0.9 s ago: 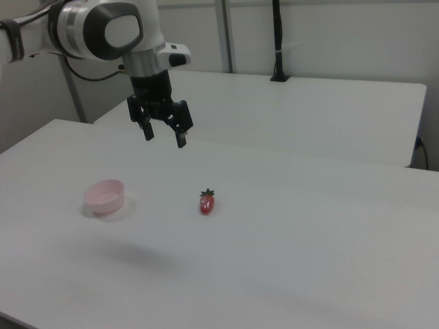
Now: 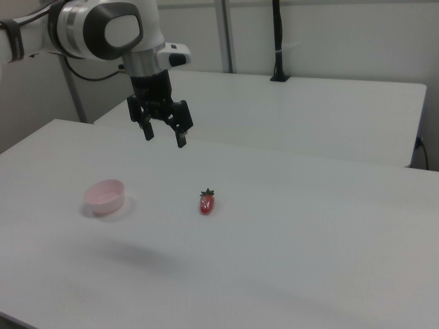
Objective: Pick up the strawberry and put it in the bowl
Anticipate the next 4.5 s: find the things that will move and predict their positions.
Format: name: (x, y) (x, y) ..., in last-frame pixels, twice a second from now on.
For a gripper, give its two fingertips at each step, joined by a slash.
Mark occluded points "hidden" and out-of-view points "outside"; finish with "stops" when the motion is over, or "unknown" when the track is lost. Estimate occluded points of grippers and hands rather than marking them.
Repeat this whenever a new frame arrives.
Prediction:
red strawberry: (207, 202) (207, 202) (207, 202) (207, 202) (207, 202) (201, 201) (163, 189) (124, 177) (106, 182) (100, 197)
gripper: (182, 145)/(152, 139) (199, 144)/(170, 139) (229, 175)/(202, 171) (224, 201)/(196, 200) (219, 205)/(195, 205) (214, 205)/(202, 206) (199, 169)/(186, 169) (136, 167)/(124, 167) (116, 190)/(99, 189) (122, 175)/(98, 173)

